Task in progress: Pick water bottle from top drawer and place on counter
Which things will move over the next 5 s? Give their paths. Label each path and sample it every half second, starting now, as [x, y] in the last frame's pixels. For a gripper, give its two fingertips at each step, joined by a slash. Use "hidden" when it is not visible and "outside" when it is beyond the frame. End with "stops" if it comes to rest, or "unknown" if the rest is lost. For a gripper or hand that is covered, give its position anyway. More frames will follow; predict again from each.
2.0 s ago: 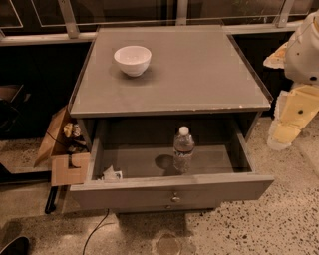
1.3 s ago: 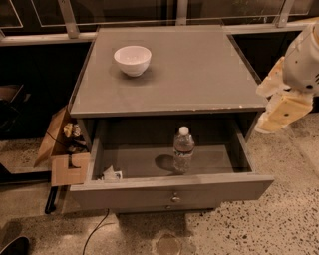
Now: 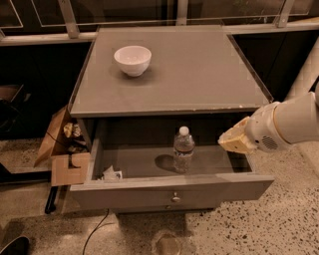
robot gripper with yellow fingers: [219, 143]/[221, 137] [218, 147]/[220, 142] [217, 152]/[219, 146] [210, 153]/[213, 148] [198, 166]/[216, 137] [192, 169]/[216, 132] [184, 167]/[211, 131] [176, 166]/[202, 130] [168, 165]/[194, 128] [165, 166]/[191, 127] [164, 164]/[189, 127]

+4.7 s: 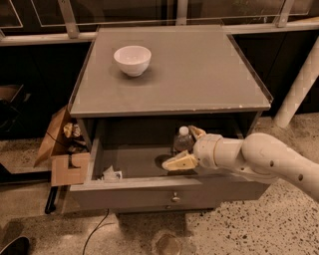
clear plastic water bottle: [183, 151] [183, 151] [182, 151] [183, 151] [184, 144] [185, 135] [187, 126] [186, 124] [186, 119] [193, 85] [200, 50]
robot gripper with yellow fingers: [163, 166]/[189, 127] [165, 161]/[187, 129] [167, 153]/[181, 134] [170, 151]/[181, 135] [171, 145]/[183, 128] [172, 136]/[185, 117] [173, 127]/[186, 106] [172, 125]/[186, 104] [172, 119]/[186, 99] [177, 85]/[192, 65] [182, 52]/[198, 32]

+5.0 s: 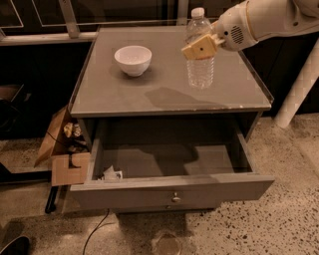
clear plastic water bottle: [200, 50] [200, 55] [198, 67] [196, 69] [194, 69] [192, 67] [188, 61] stops
robot gripper with yellow fingers: [182, 52]/[198, 32] [184, 55]/[199, 36] [183, 65]/[198, 47] [181, 67]/[196, 50] [179, 66]/[194, 50] [178, 64]/[192, 48] [173, 58]/[188, 43] [174, 58]/[189, 44] [174, 58]/[189, 44] [174, 59]/[189, 45] [173, 62]/[189, 45]

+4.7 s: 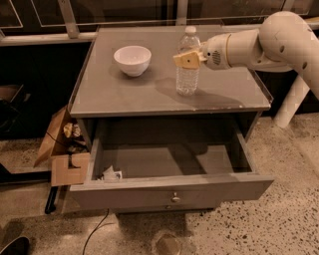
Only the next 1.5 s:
robot gripper with yellow fingers: [174, 59]/[189, 45] [172, 63]/[189, 45] [169, 67]/[190, 45] [167, 70]/[190, 45]

